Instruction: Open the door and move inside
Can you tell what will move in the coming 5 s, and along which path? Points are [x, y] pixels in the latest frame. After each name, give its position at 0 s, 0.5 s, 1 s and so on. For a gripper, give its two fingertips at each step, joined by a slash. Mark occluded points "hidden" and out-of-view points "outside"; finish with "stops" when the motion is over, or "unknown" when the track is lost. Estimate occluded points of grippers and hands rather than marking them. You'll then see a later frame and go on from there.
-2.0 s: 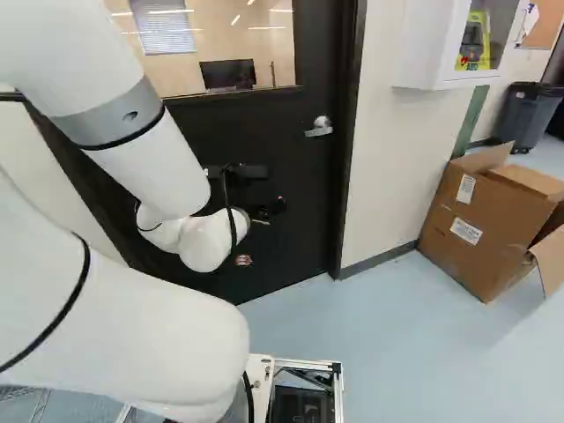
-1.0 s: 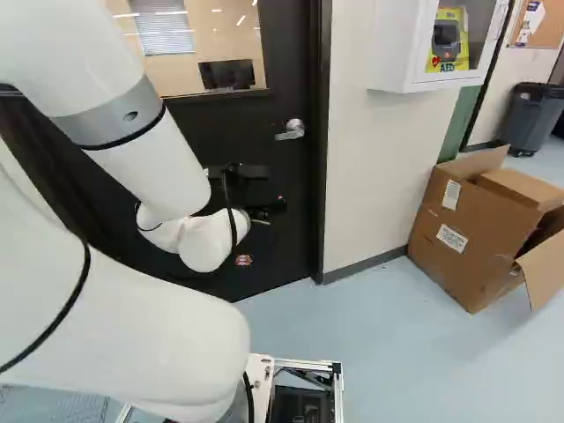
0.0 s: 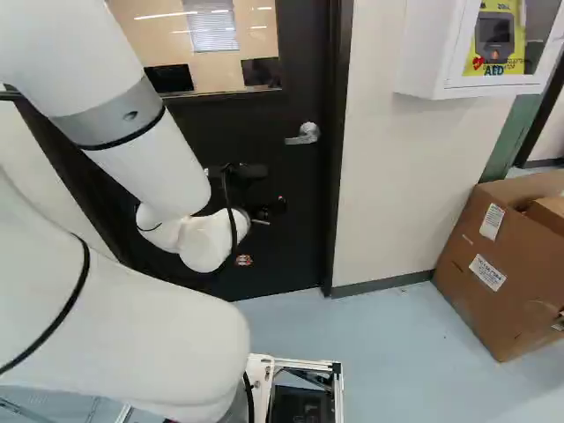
robot's right gripper: [242, 197]/[282, 198] [242, 197]/[282, 197] [243, 184]/[282, 184] [243, 170]/[282, 170] [244, 157]/[283, 156] [244, 143]/[283, 143] [244, 130]/[283, 129] [247, 126]/[285, 125] [250, 133]/[287, 133] [254, 142]/[289, 142] [264, 150]/[297, 150]

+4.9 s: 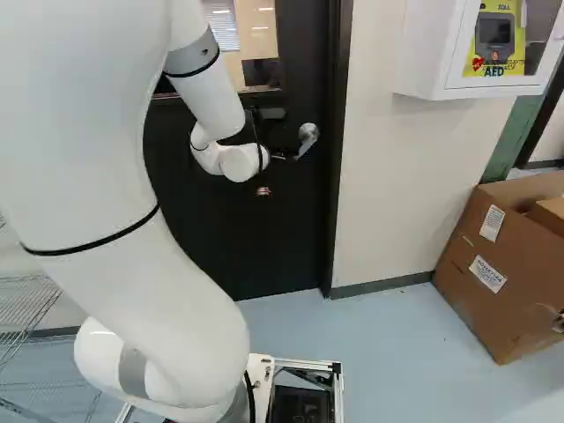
black door with window: [198, 145] [198, 145] [198, 144] [198, 142] [197, 140] [195, 138] [193, 136] [191, 134] [188, 133] [185, 132] [183, 131]
robot's right gripper: [261, 149]/[295, 149] [267, 156]/[300, 157] [268, 157]/[300, 158] [270, 154]/[302, 157] [270, 150]/[299, 155] [264, 146]/[293, 152] [259, 143]/[286, 148] [254, 141]/[281, 145] [240, 143]/[267, 144] [225, 151]/[251, 147] [223, 152]/[250, 148]

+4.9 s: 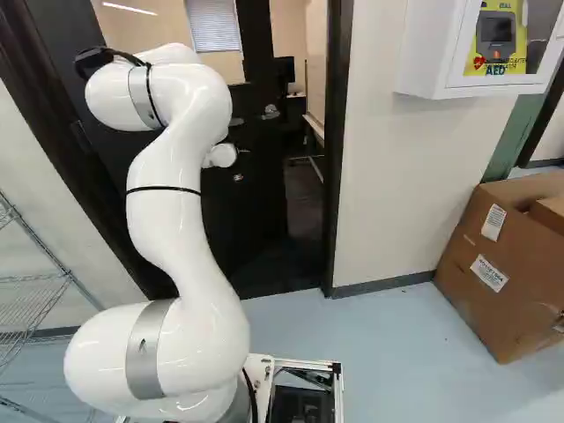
robot's right gripper: [224, 151]/[250, 147] [223, 155]/[251, 151] [224, 159]/[253, 154] [224, 163]/[255, 159] [226, 167]/[258, 163] [229, 170]/[263, 167] [235, 173]/[269, 171] stops

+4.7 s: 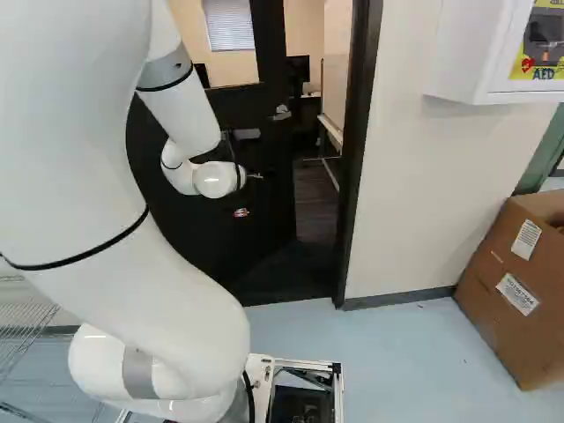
black door with window: [189, 133] [196, 136] [196, 137] [196, 139] [195, 141] [195, 142] [194, 144] [194, 145] [193, 145] [190, 144] [182, 141]
robot's right gripper: [235, 173]/[270, 172] [235, 173]/[270, 172] [235, 173]/[270, 172] [235, 173]/[270, 172] [235, 173]/[270, 172] [235, 173]/[270, 172] [235, 173]/[270, 172] [235, 173]/[270, 172] [233, 172]/[267, 170] [226, 168]/[259, 166] [222, 164]/[254, 162]

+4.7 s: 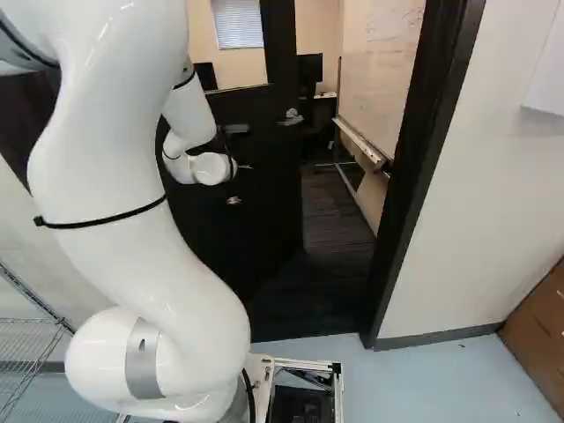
black door with window: [187, 142] [179, 140] [171, 138] [162, 136] [155, 135] [148, 134] [138, 133] [131, 133] stops
robot's right gripper: [225, 166]/[257, 164] [220, 163]/[251, 161] [212, 160]/[243, 158] [204, 159]/[234, 156] [195, 159]/[226, 156] [186, 160]/[216, 156] [177, 161]/[208, 155] [177, 161]/[208, 155] [180, 161]/[210, 155] [190, 160]/[221, 156] [203, 159]/[234, 156]

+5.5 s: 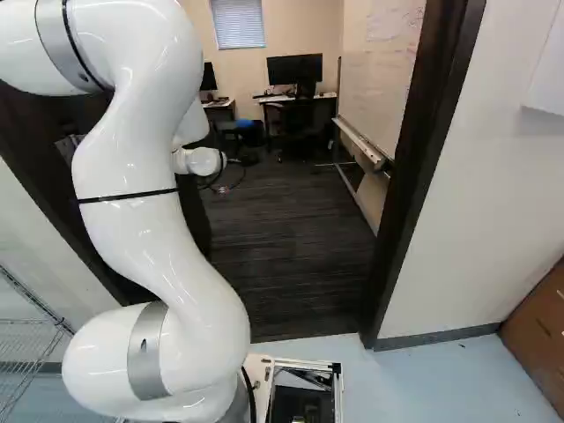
robot's right gripper: [216, 159]/[247, 157] [228, 159]/[258, 159] [230, 159]/[261, 160] [233, 161]/[264, 161] [236, 165]/[269, 165] [240, 174]/[276, 175] [242, 186]/[280, 186] [242, 194]/[281, 195] stops

